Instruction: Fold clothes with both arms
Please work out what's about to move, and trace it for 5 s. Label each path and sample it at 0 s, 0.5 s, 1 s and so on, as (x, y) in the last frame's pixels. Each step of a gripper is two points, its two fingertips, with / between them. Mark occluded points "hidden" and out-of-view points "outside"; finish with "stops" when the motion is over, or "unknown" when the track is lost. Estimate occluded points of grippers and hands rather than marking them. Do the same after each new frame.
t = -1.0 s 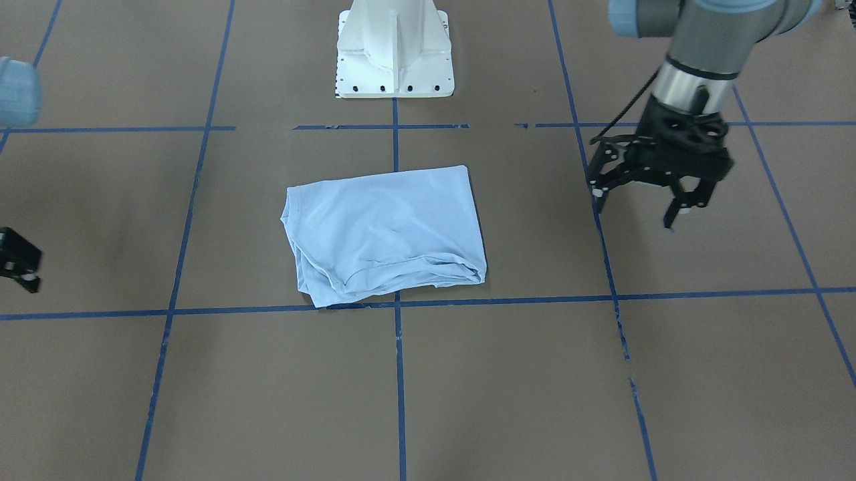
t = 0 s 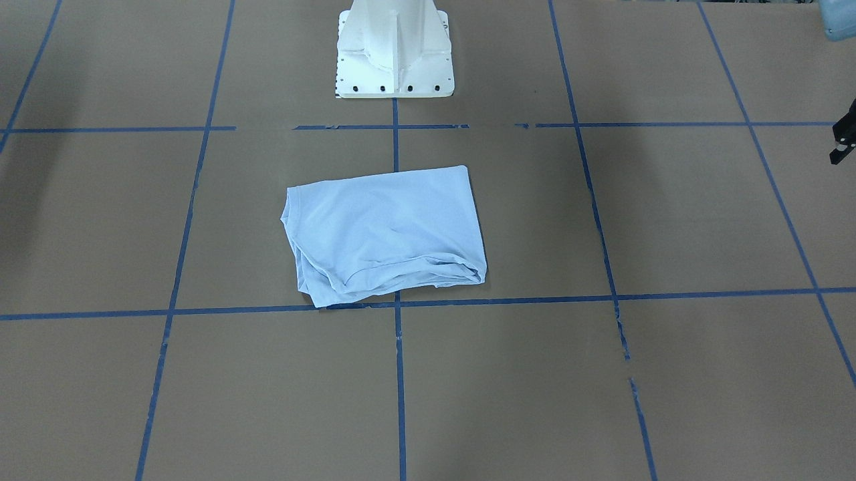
robot's left gripper: outside/(833, 162) outside outside outside outside outside stops

